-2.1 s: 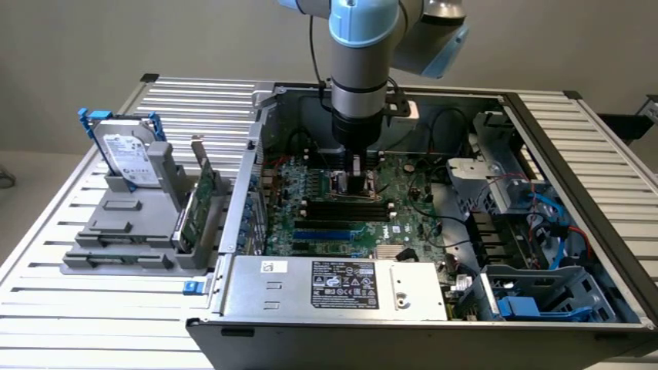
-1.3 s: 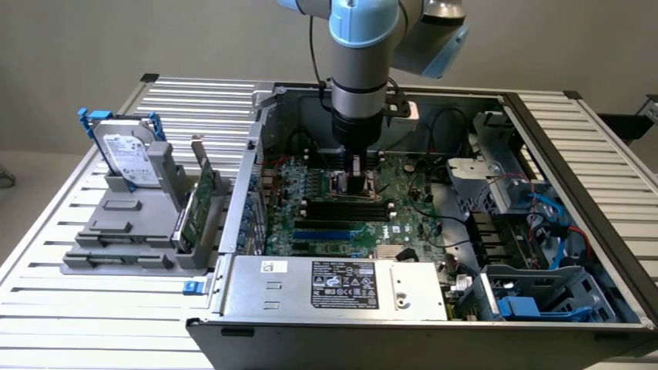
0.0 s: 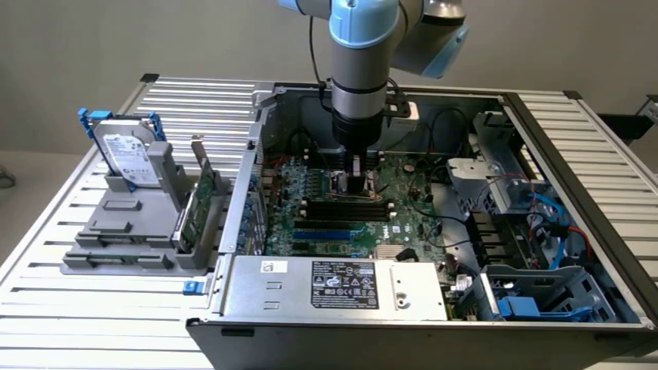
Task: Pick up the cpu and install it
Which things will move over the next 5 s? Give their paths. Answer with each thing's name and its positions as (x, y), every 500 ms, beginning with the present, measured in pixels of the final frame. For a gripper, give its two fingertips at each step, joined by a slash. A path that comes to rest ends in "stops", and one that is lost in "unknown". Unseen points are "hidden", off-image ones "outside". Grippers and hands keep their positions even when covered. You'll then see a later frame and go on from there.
gripper: (354, 194)/(353, 175) (354, 194)/(353, 175) (354, 195)/(353, 173) (354, 195)/(353, 173) (354, 192)/(353, 170) (355, 186)/(354, 166) (356, 178)/(356, 167) (360, 171)/(360, 168) (366, 166)/(366, 166) (373, 160)/(373, 160) (383, 155)/(383, 154)

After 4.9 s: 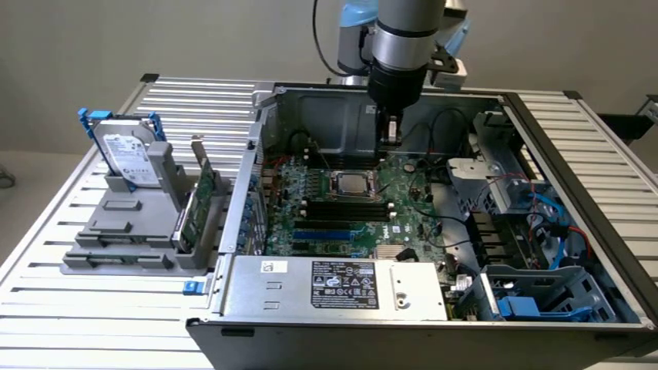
gripper: (380, 155)/(380, 155) (393, 153)/(393, 153) (396, 153)/(396, 152) (384, 152)/(384, 152) (371, 152)/(371, 151) (357, 151)/(357, 151) (343, 150)/(343, 150) (330, 150)/(330, 150) stops

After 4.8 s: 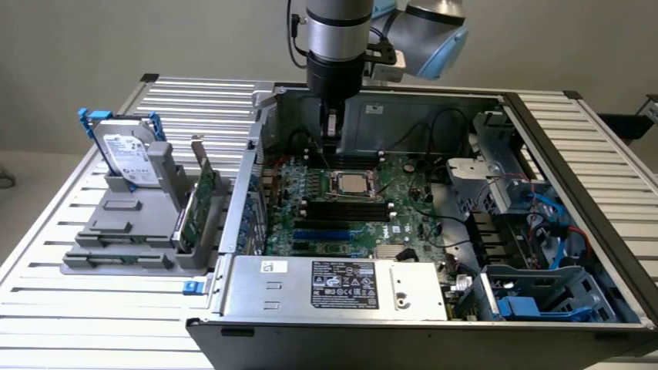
gripper: (330, 150)/(330, 150) (330, 150)/(330, 150) (339, 150)/(339, 150) (353, 149)/(353, 149) (366, 148)/(366, 148) (380, 148)/(380, 148) (393, 149)/(393, 148) (406, 151)/(406, 150) (415, 155)/(414, 155) (412, 157)/(412, 157) (410, 160)/(410, 160)

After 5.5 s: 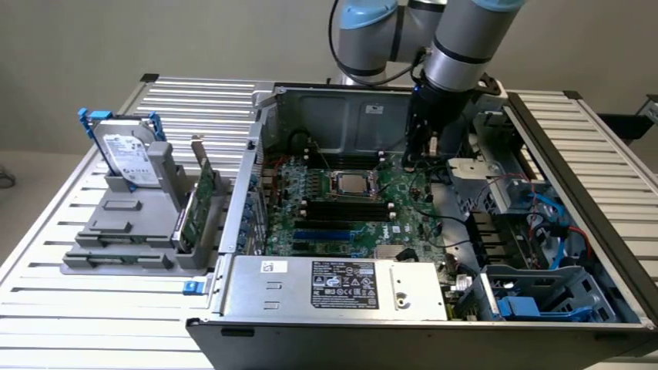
metal CPU socket retention bracket: (383, 178) (382, 176) (378, 175) (373, 173) (360, 180) (353, 184) stops
gripper: (408, 164)/(408, 164) (402, 164)/(402, 164) (394, 163)/(393, 163) (385, 162)/(385, 162) (377, 161)/(377, 161) (370, 160)/(370, 159) (362, 161)/(362, 161) (348, 162)/(348, 162) (335, 163)/(335, 162) (324, 163)/(324, 163) (312, 163)/(312, 163)

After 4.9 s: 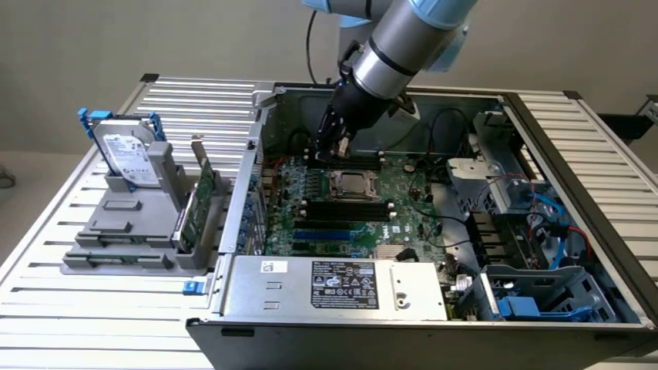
gripper: (314, 163)/(314, 163) (308, 164)/(308, 163) (305, 164)/(305, 164) (306, 164)/(306, 164) (306, 164)/(306, 164) (306, 164)/(306, 164) (305, 162)/(305, 162) (305, 155)/(305, 155) (306, 150)/(306, 150) (307, 148)/(307, 147) (308, 145)/(308, 145)

